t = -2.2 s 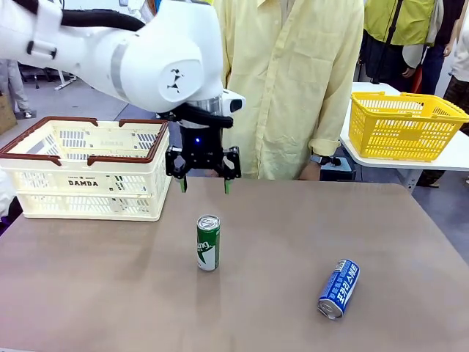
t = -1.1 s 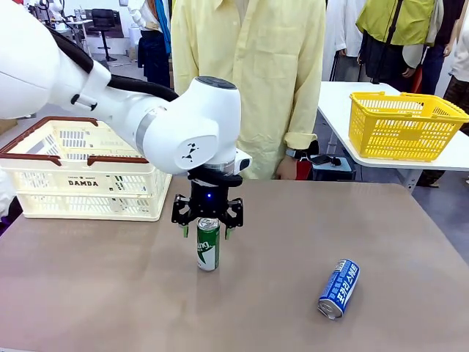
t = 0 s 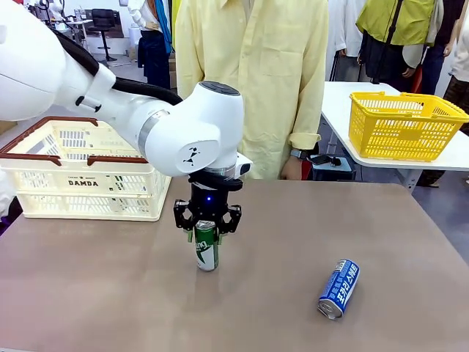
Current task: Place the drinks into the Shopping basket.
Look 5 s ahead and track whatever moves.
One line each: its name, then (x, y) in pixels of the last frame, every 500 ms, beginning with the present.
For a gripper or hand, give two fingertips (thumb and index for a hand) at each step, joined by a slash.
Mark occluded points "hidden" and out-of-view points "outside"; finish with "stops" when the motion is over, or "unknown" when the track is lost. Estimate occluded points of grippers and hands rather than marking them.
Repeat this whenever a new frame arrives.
green soda can: (207, 244) (206, 243) (180, 176) (81, 83) (77, 98) (81, 122) (91, 152) (99, 172) (107, 191) (109, 195) (109, 195)
hand on the left: outside outside (214, 179)/(209, 187) (215, 179)/(210, 187) (214, 179)/(208, 187) (210, 178)/(204, 186) (199, 175)/(194, 182) (194, 173)/(189, 179) (204, 176)/(199, 184) (223, 176)/(218, 185) (228, 176)/(223, 185)
hand on the right: (281, 177)/(287, 186) (288, 177)/(294, 186) (291, 178)/(297, 186) (290, 178)/(296, 186) (290, 178)/(296, 186) (290, 178)/(296, 186) (291, 178)/(297, 185) (294, 178)/(300, 184) (300, 178)/(305, 185) (303, 179)/(309, 187) (308, 178)/(313, 186)
robot's left gripper: (219, 241)/(192, 238) (217, 241)/(195, 238) (191, 175)/(168, 173) (92, 82)/(67, 82) (85, 108)/(62, 109) (90, 118)/(67, 119) (101, 151)/(81, 153) (104, 160)/(82, 163) (105, 142)/(72, 146) (109, 91)/(77, 112) (52, 113)/(34, 156)

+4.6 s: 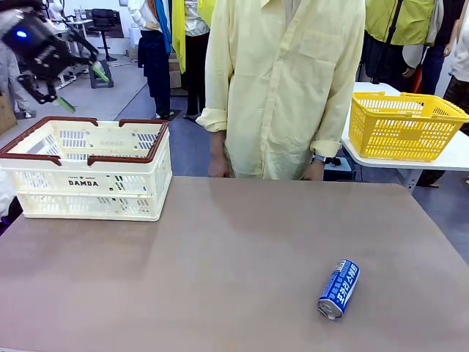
hand on the left: (228, 176)/(223, 185) (229, 176)/(224, 185) (219, 177)/(214, 186) (191, 177)/(186, 186) (199, 177)/(193, 186) (207, 177)/(202, 186) (211, 177)/(206, 186) stops
hand on the right: (303, 179)/(309, 187) (309, 178)/(314, 186) (295, 177)/(301, 185) (276, 177)/(282, 186) (281, 177)/(287, 186) (290, 178)/(296, 186) (293, 178)/(299, 186) stops
robot's left gripper: (104, 82)/(74, 109) (44, 134)/(29, 176) (42, 152)/(28, 191) (41, 147)/(26, 187) stops
robot's right gripper: outside outside outside outside outside outside (403, 258)/(379, 266) (406, 249)/(374, 253) (357, 264)/(315, 246) (370, 269)/(325, 259) (371, 273)/(327, 259)

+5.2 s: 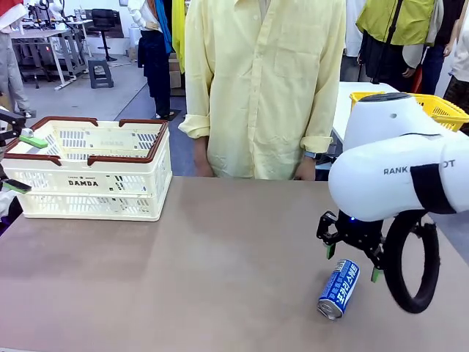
blue Pocari Sweat can: (339, 289) (335, 287) (332, 286) (331, 286) (325, 282) (326, 250) (289, 208) (213, 211) (201, 245) (208, 249) (215, 252)
robot's right gripper: (373, 278)/(332, 257) (373, 303)/(339, 276) (349, 293)/(319, 268) (347, 294)/(316, 270) (339, 289)/(319, 274) (335, 267)/(322, 258) (290, 209)/(276, 203) (212, 213)/(198, 210) (210, 247)/(197, 247) (218, 248)/(202, 248) (225, 245)/(194, 244)

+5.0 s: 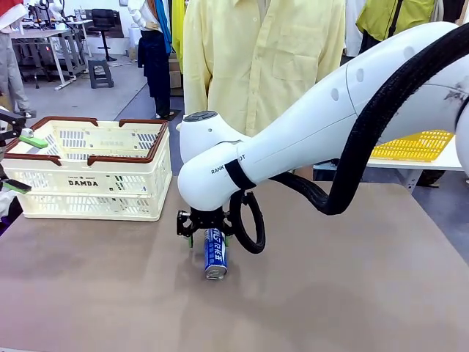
robot's left gripper: (42, 148)/(27, 188) (42, 148)/(27, 188) (42, 148)/(27, 188) (41, 148)/(26, 188) (41, 148)/(26, 188) (41, 148)/(26, 188) (70, 143)/(42, 177) (213, 159)/(165, 163) (243, 221)/(201, 222) (236, 239)/(199, 241) (239, 248)/(204, 252)
robot's right gripper: (225, 245)/(194, 244) (230, 240)/(196, 239) (245, 228)/(210, 222) (337, 230)/(308, 200) outside (467, 232)/(466, 189) stops

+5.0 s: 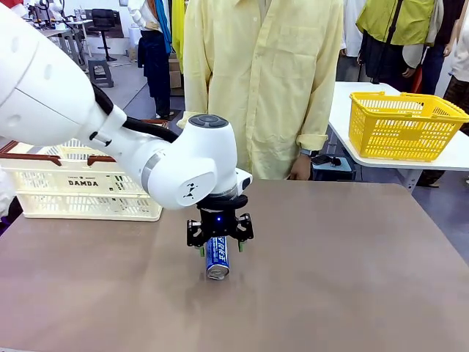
blue Pocari Sweat can: (217, 252) (218, 252) (219, 252) (178, 160) (146, 103) (125, 98) (118, 111) (132, 142) (133, 150) (134, 158) (134, 185)
robot's left gripper: (239, 248)/(204, 252) (233, 252)/(205, 253) (229, 252)/(209, 253) (224, 200)/(202, 201) (137, 90)/(117, 93) (127, 92)/(107, 96) (129, 111)/(111, 113) (143, 144)/(126, 146) (147, 153)/(129, 154) (141, 161)/(124, 162) (144, 163)/(125, 163)

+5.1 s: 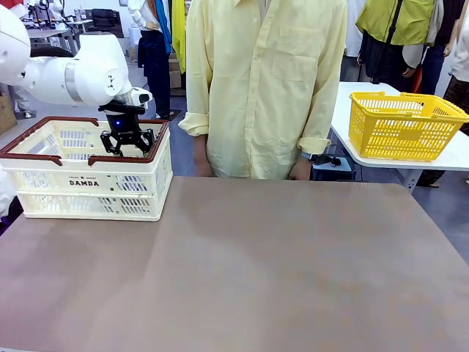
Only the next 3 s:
hand on the right: (289, 179)/(296, 187) (287, 158)/(293, 165) outside outside outside outside (284, 129)/(284, 141)
robot's left gripper: (145, 162)/(124, 162) (146, 153)/(118, 154) (131, 115)/(101, 117) (89, 59)/(71, 87) (11, 110)/(20, 151) (8, 116)/(18, 155) (7, 115)/(18, 154)

